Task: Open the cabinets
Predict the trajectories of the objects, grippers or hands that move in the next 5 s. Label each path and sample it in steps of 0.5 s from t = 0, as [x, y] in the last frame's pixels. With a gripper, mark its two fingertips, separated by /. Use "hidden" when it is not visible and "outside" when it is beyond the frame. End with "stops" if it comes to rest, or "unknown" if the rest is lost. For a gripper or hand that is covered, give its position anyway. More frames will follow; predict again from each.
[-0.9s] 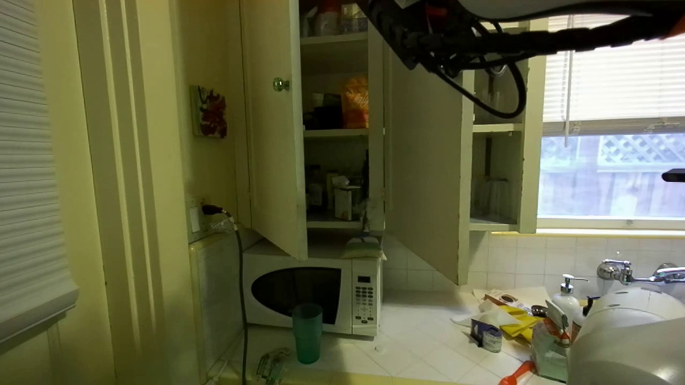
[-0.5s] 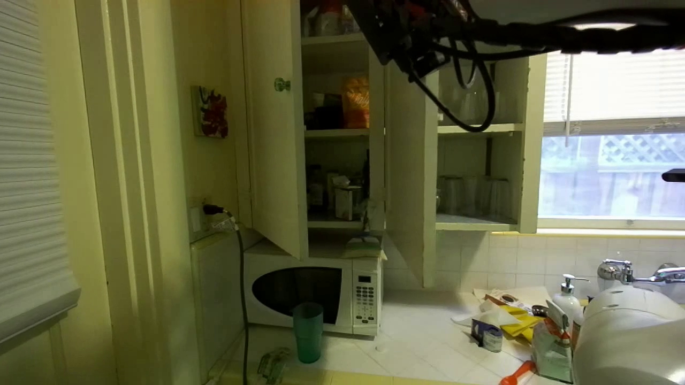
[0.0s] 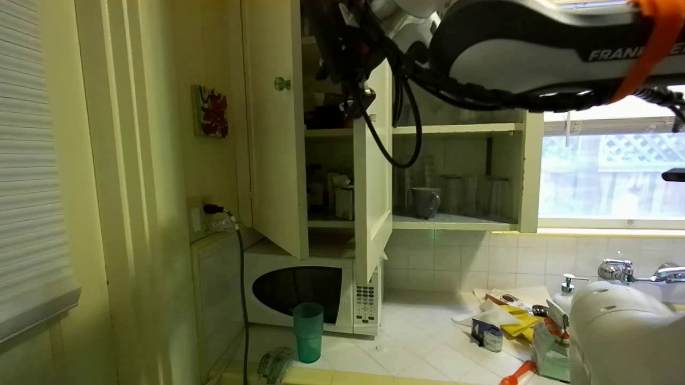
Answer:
cream cabinet door: [372, 133] [354, 130] [339, 128] stops
gripper: [333, 108]/[322, 80] [287, 152]/[271, 111] [279, 188]/[254, 149] [284, 190]/[257, 152] [283, 192]/[256, 154] [262, 178]/[233, 130] [279, 182]/[229, 129] [332, 175]/[268, 140] [350, 155]/[294, 138] [352, 129]/[305, 116] [359, 112]/[323, 110]

